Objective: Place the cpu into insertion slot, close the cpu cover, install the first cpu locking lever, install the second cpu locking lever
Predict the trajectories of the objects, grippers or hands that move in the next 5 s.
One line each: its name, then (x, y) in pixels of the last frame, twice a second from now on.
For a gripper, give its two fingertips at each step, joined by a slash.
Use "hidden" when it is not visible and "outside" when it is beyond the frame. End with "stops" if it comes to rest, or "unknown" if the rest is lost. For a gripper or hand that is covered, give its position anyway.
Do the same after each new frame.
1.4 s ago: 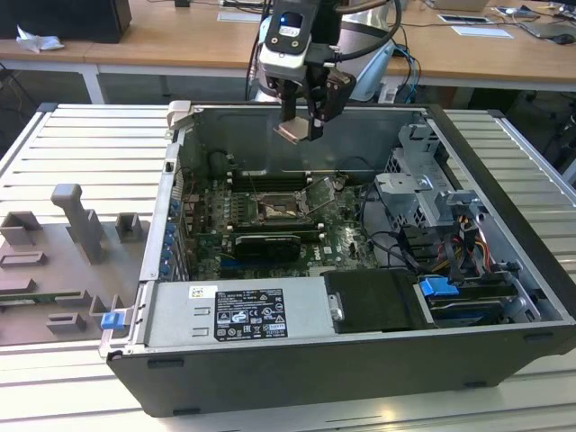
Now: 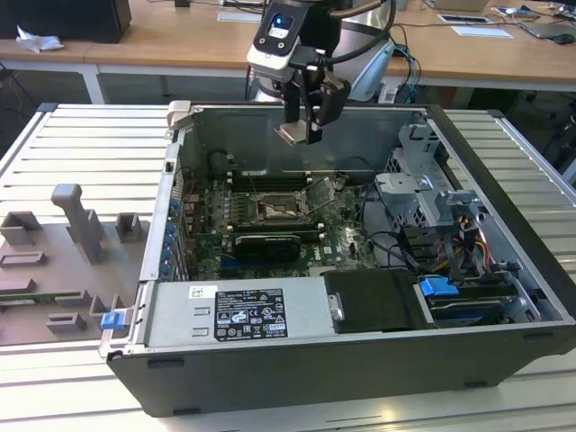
gripper: (312, 144)/(293, 127) (312, 145)/(294, 128) (312, 146)/(295, 129) (311, 148)/(296, 130) (310, 150)/(298, 131) (309, 151)/(299, 133) (309, 152)/(299, 133) (309, 154)/(298, 135) stops

